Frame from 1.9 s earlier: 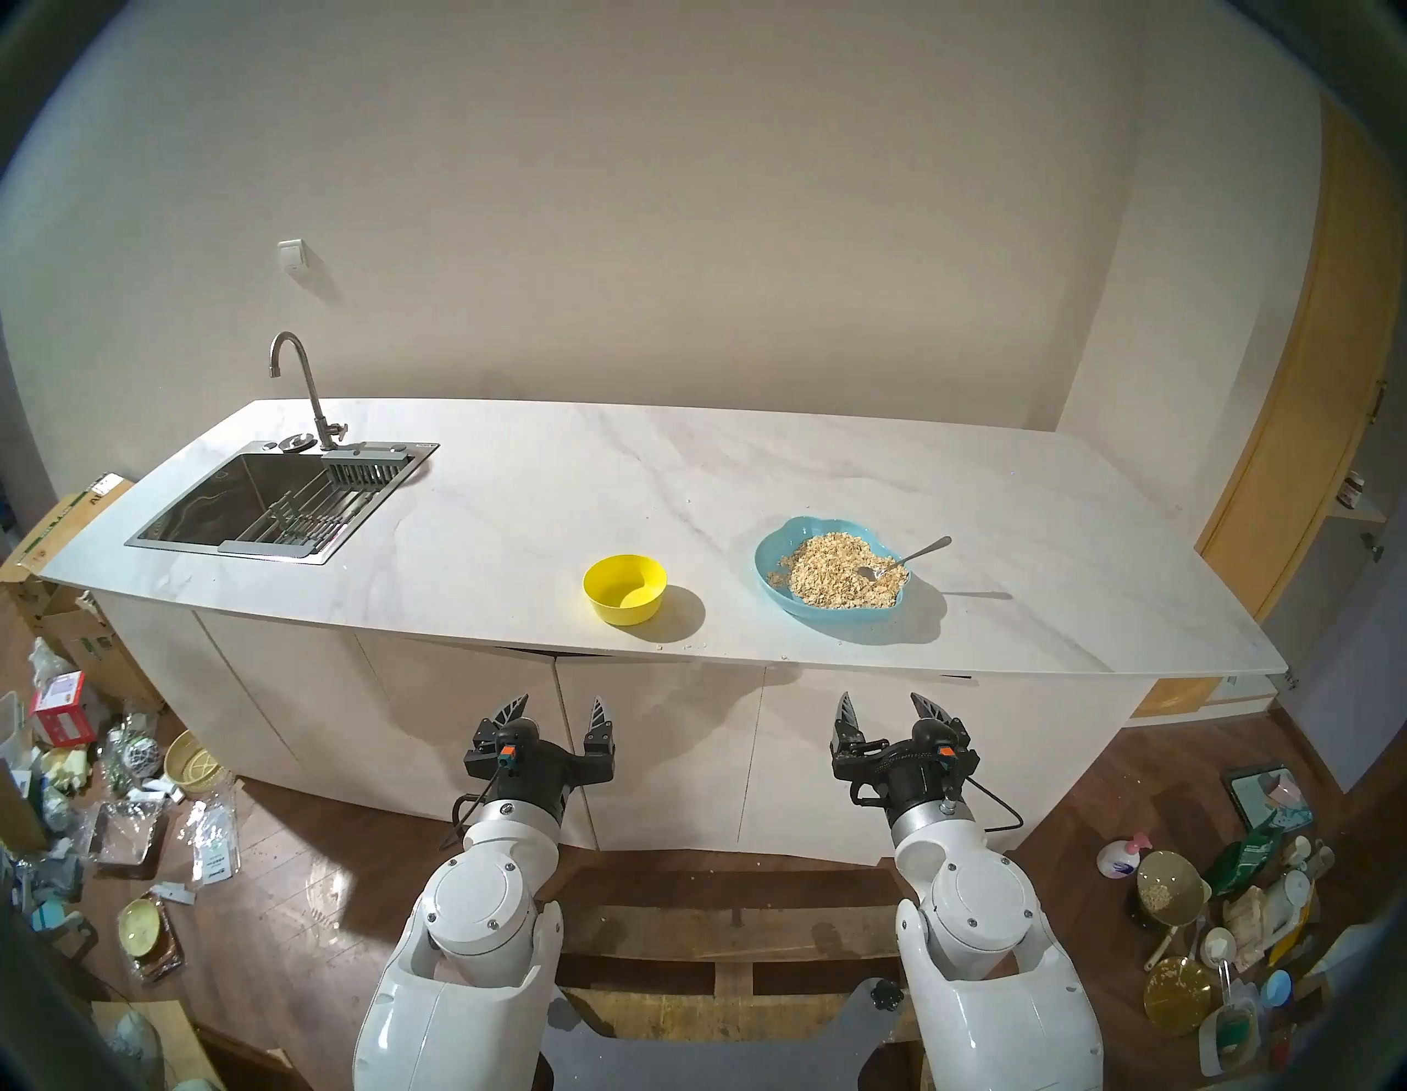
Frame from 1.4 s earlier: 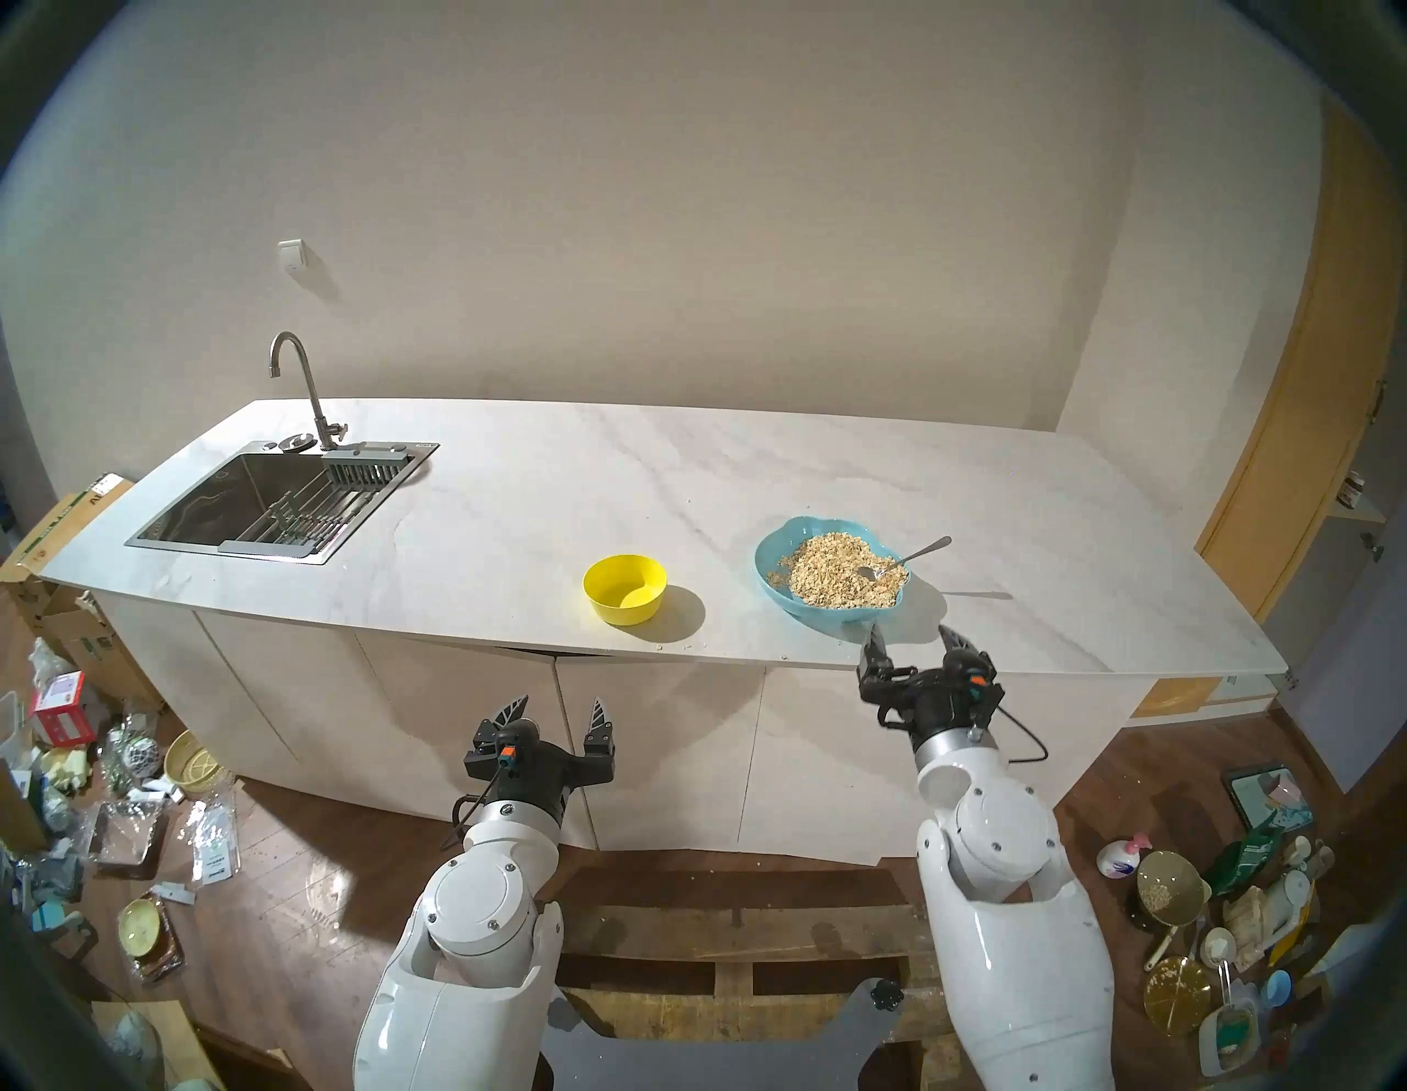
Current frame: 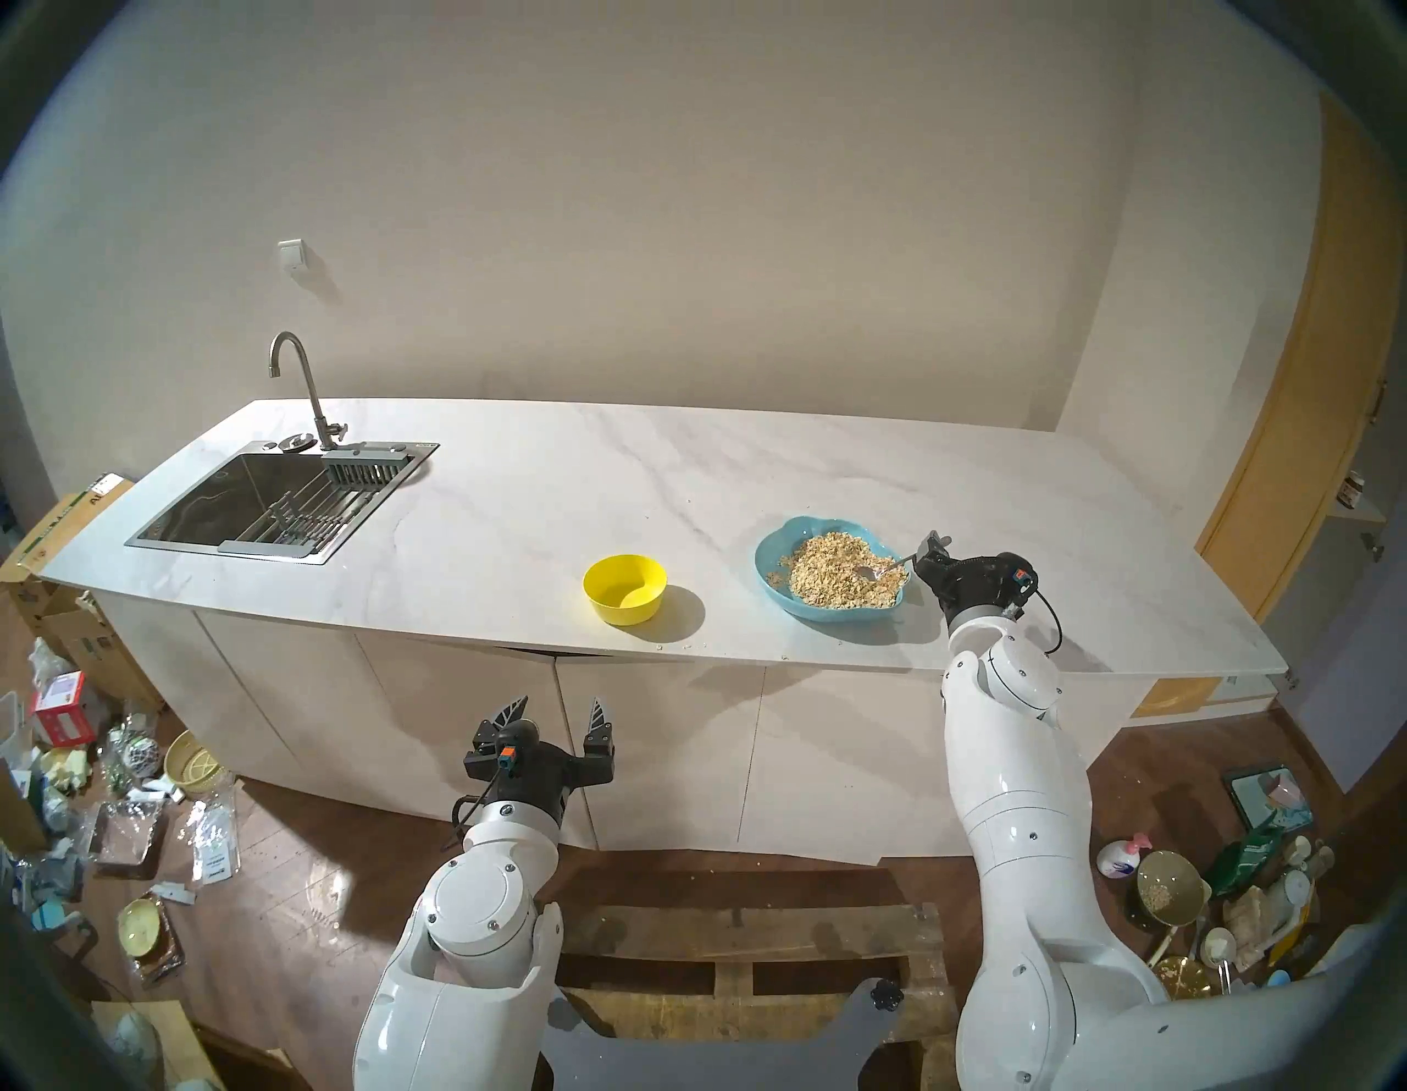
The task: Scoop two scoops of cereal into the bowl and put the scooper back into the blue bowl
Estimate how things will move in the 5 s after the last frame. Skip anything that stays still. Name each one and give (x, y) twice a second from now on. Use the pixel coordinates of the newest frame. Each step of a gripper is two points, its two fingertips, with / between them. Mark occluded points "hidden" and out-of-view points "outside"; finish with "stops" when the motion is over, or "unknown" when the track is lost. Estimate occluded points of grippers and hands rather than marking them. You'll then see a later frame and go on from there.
robot's right gripper: (976, 563)/(931, 539) (962, 555)/(920, 529) (948, 550)/(907, 524) (943, 546)/(902, 521) (947, 540)/(906, 515) (944, 546)/(902, 523) (957, 538)/(914, 517) (959, 546)/(918, 526) (975, 542)/(935, 519) (964, 546)/(927, 521) (966, 550)/(929, 523)

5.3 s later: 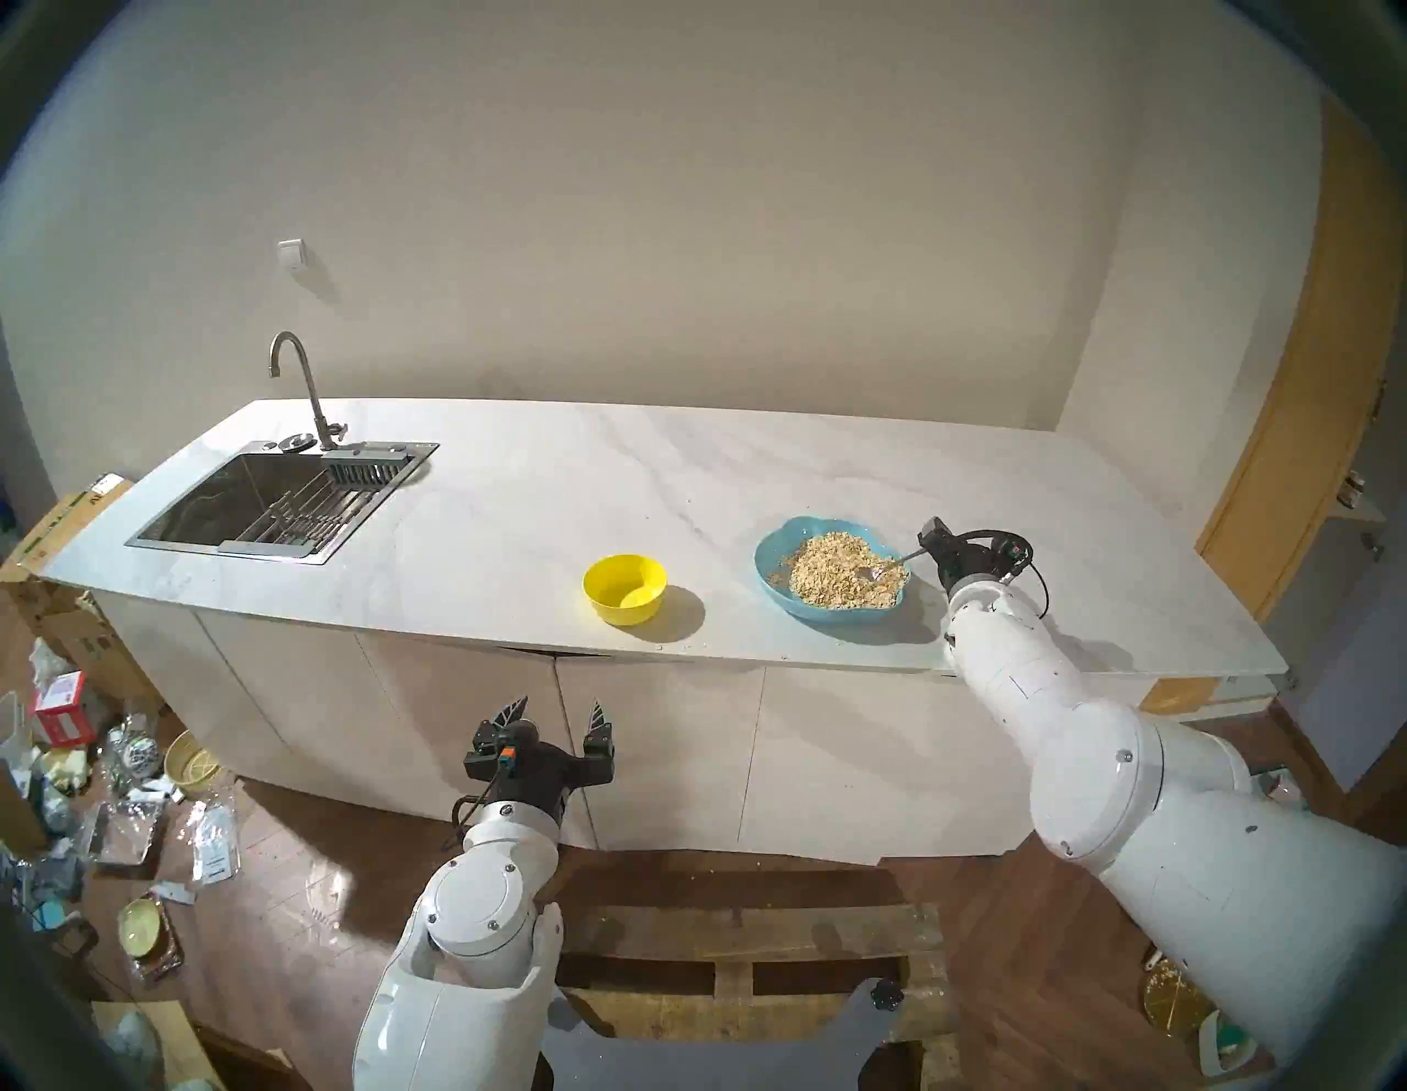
metal spoon: (899, 561) (899, 561) (899, 561) (899, 561) (899, 561) (883, 562) (863, 562) (847, 561) (854, 541) (864, 537) (869, 542)
robot's right gripper: (968, 552)/(932, 524) (963, 554)/(928, 525) (953, 559)/(918, 530) (939, 546)/(938, 545) (936, 543)/(935, 542) (932, 515)/(930, 514) (909, 501)/(907, 500) (880, 519)/(879, 518) (887, 488)/(885, 487) (896, 487)/(894, 487) (908, 485)/(906, 484)

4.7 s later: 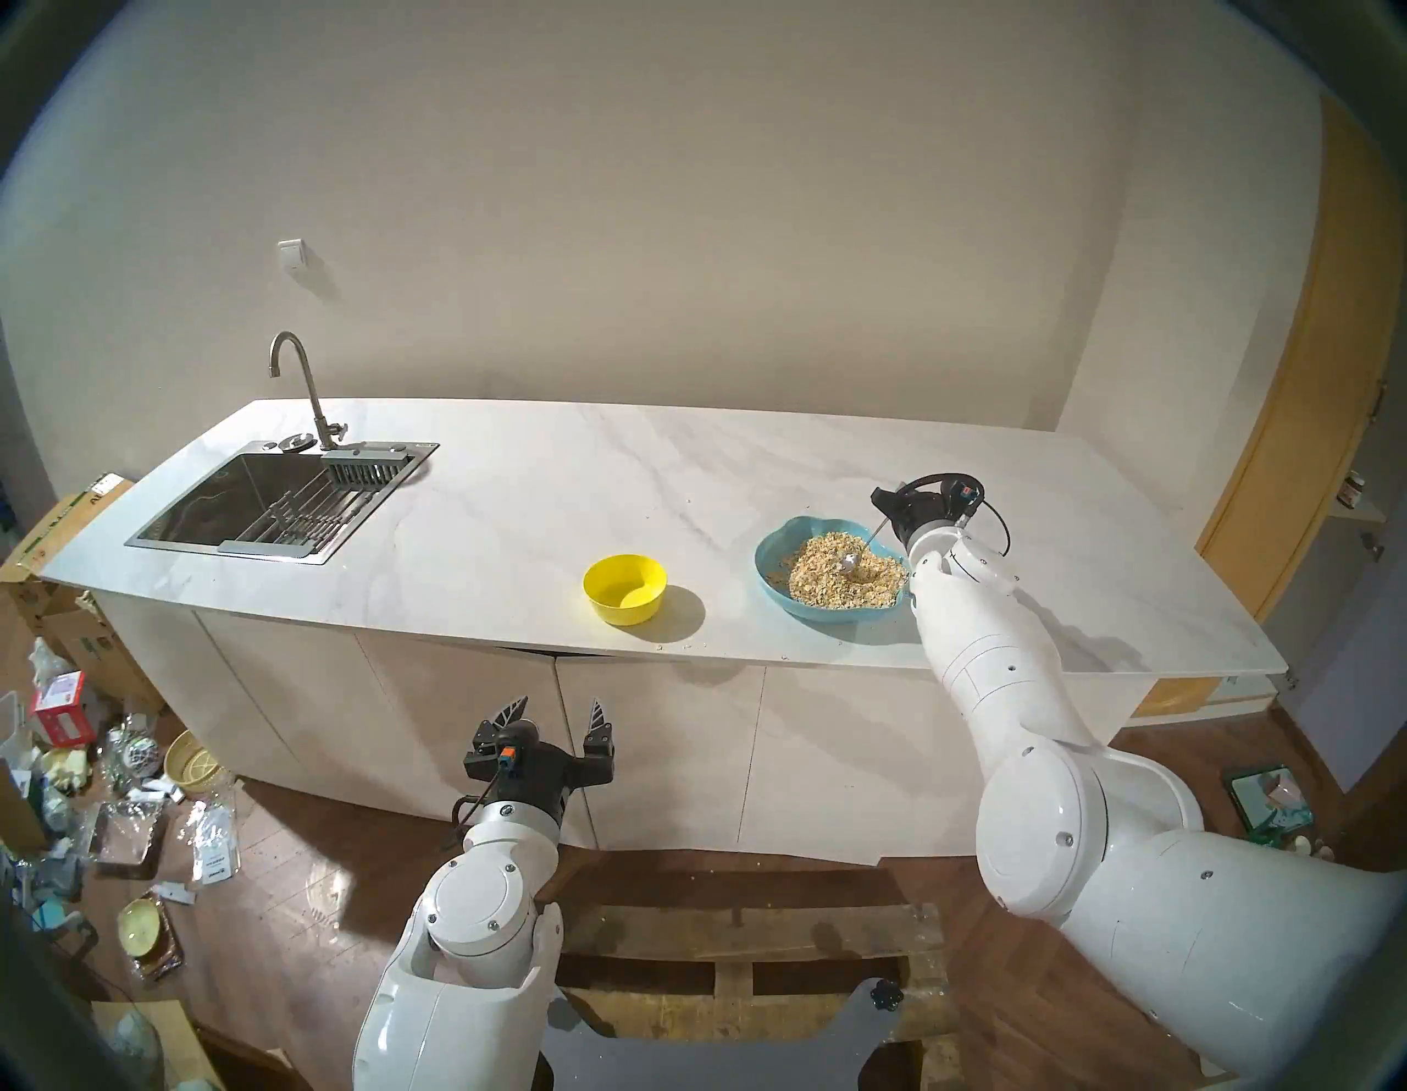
metal spoon: (868, 541) (870, 543) (871, 545) (858, 556) (851, 562) (849, 563) (849, 563) (847, 561) (845, 558) stops
robot's right gripper: (899, 490)/(897, 489) (909, 484)/(907, 483) (899, 492)/(897, 492) (891, 509)/(889, 508) (879, 524)/(877, 523) (880, 538)/(878, 537) (878, 548)/(877, 547) (876, 546)/(875, 545) (874, 542)/(872, 541) (871, 540)/(870, 538) (880, 523)/(879, 522)

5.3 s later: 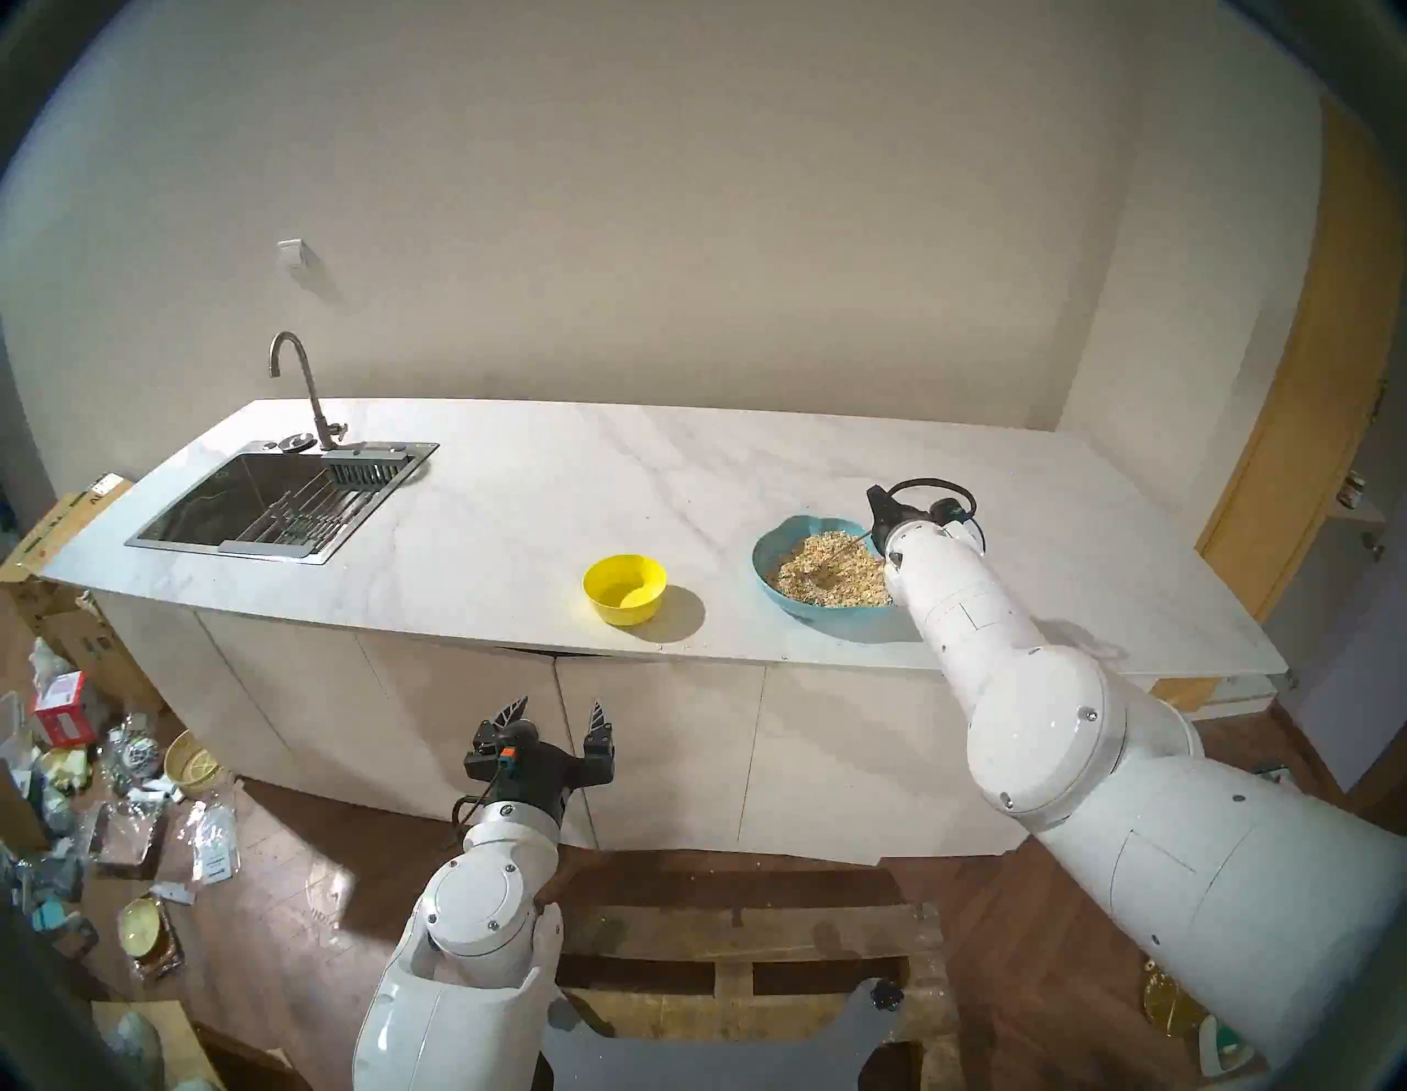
metal spoon: (851, 541) (847, 531) (836, 516) (810, 520) (791, 521) (765, 522) (736, 526) (703, 541) (675, 548) (667, 532) (664, 517)
robot's right gripper: (881, 522)/(880, 520) (877, 514)/(876, 512) (881, 492)/(881, 491) (850, 497)/(849, 495) (834, 500)/(833, 499) (800, 499)/(799, 497) (775, 498)/(774, 496) (738, 509)/(737, 507) (711, 520)/(710, 518) (700, 495)/(699, 494) (700, 476)/(699, 474)

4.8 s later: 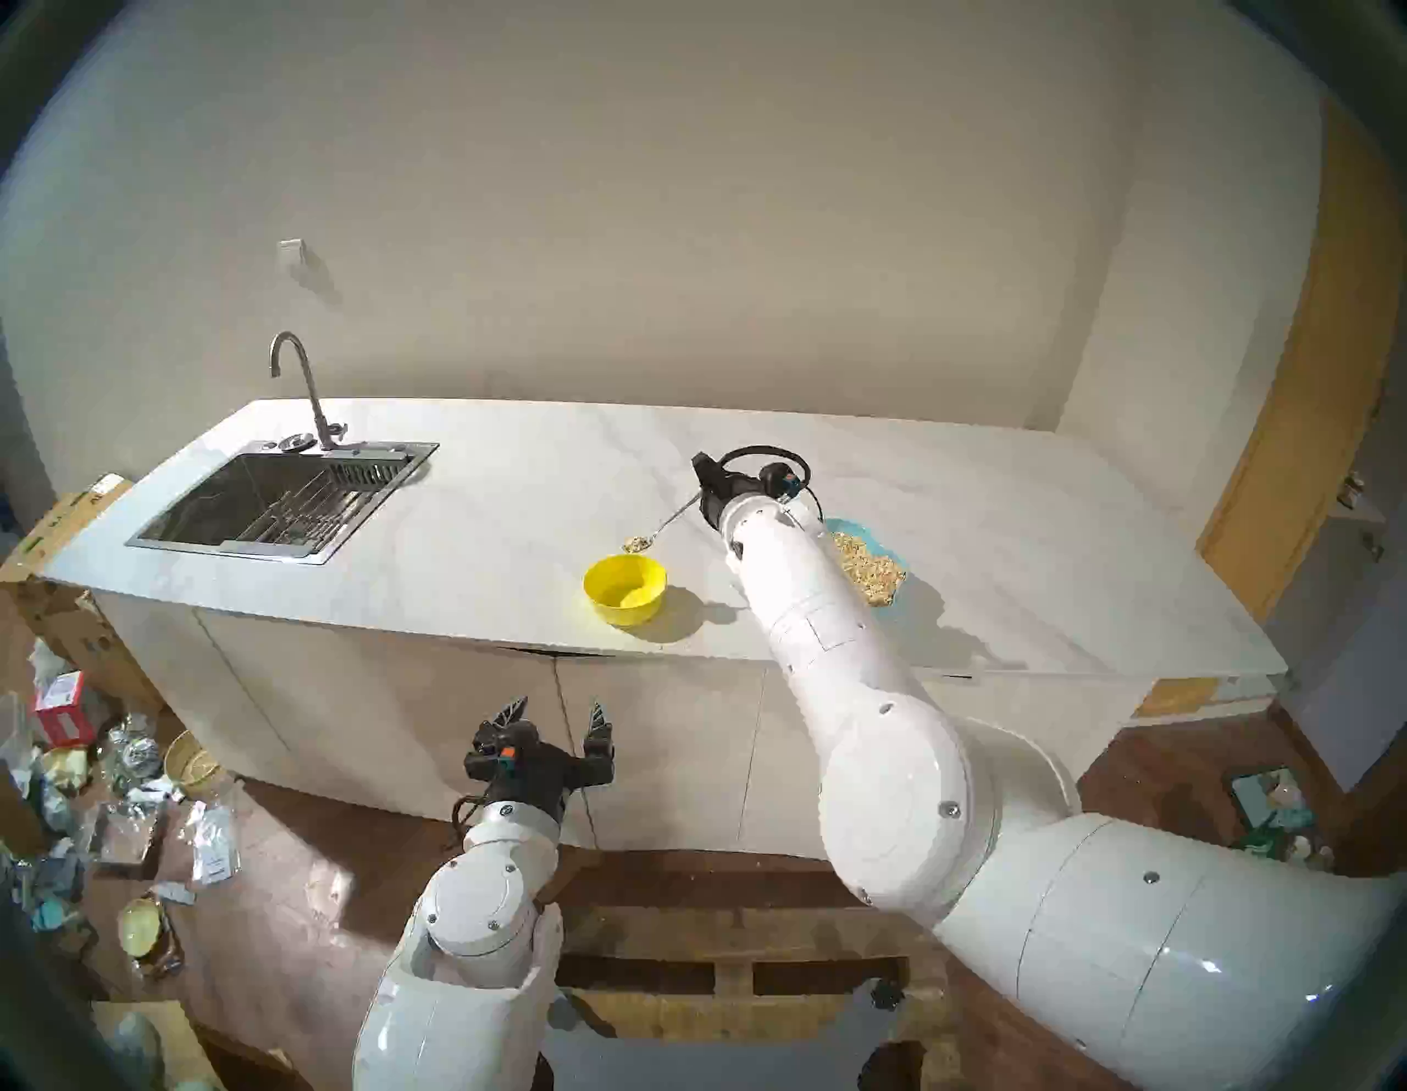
metal spoon: (666, 521) (661, 510) (654, 516) (648, 528) (648, 535) (647, 540) (646, 540) (672, 532) (735, 513) (804, 515) (876, 529)
robot's right gripper: (702, 484)/(701, 483) (696, 464)/(695, 463) (687, 467)/(686, 465) (675, 480)/(674, 479) (669, 484)/(668, 484) (664, 472)/(662, 471) (648, 470)/(646, 470) (651, 463)/(649, 463) (744, 440)/(742, 439) (864, 448)/(862, 448) (913, 468)/(911, 468)

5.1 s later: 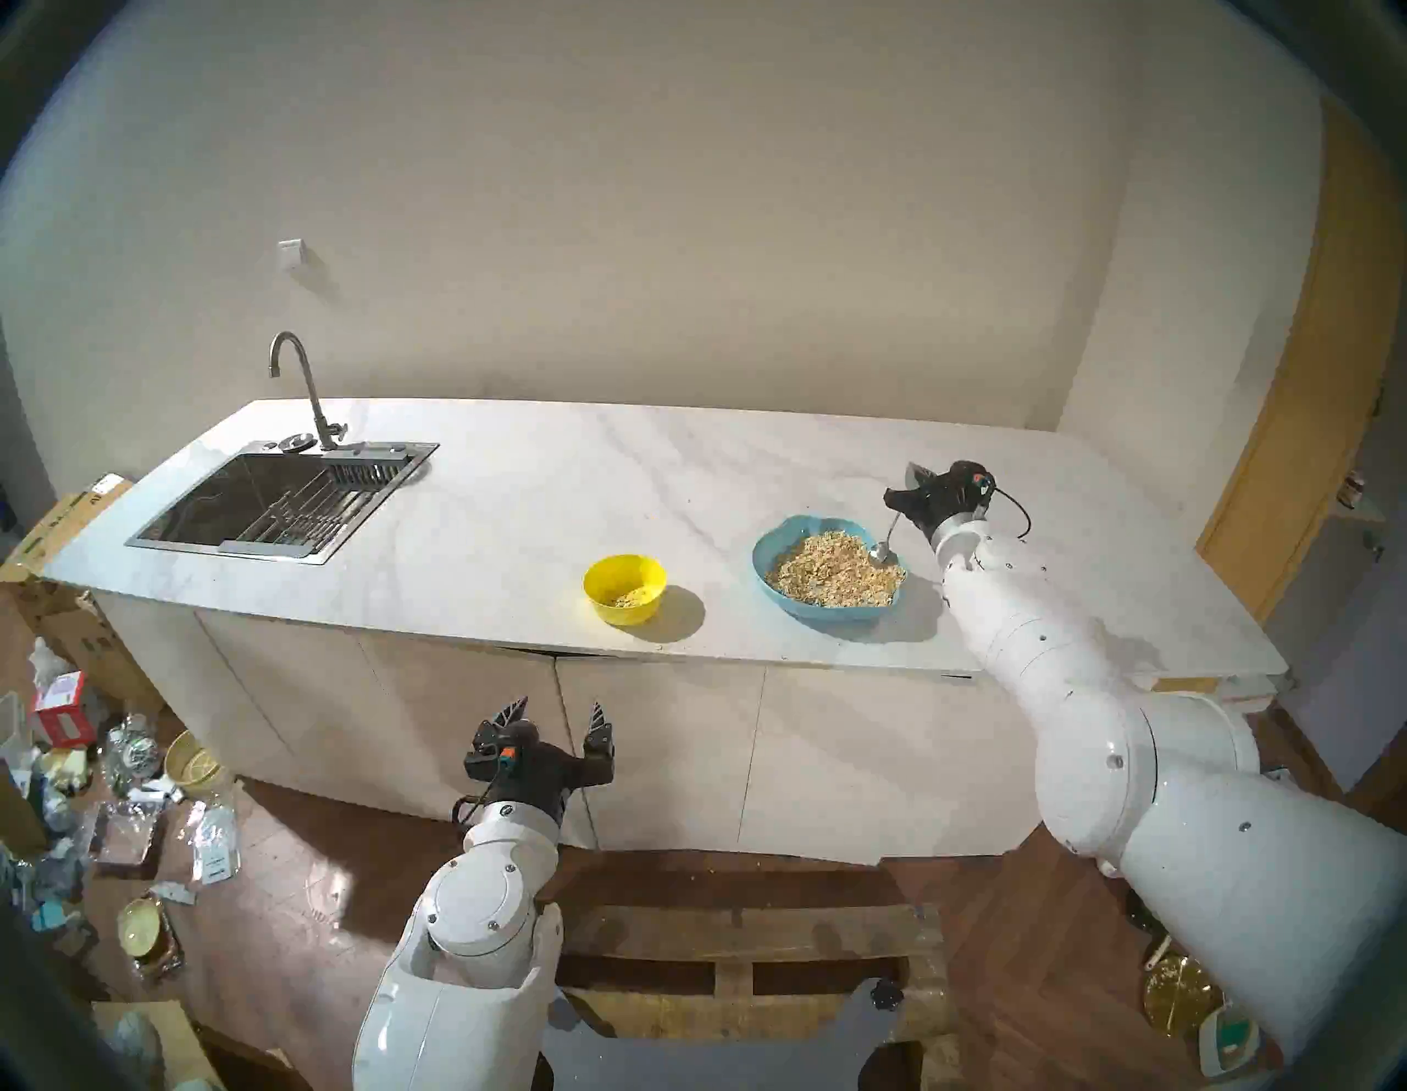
metal spoon: (890, 532) (877, 533) (871, 539) (860, 547) (849, 555) (846, 561) (838, 559) stops
robot's right gripper: (909, 470)/(907, 470) (890, 469)/(888, 468) (885, 471)/(883, 471) (875, 481)/(873, 481) (881, 508)/(880, 507) (887, 522)/(885, 521) (878, 527)/(876, 526) (875, 527)/(873, 526) (870, 518)/(869, 517) (875, 529)/(874, 527) (874, 529)/(873, 527)

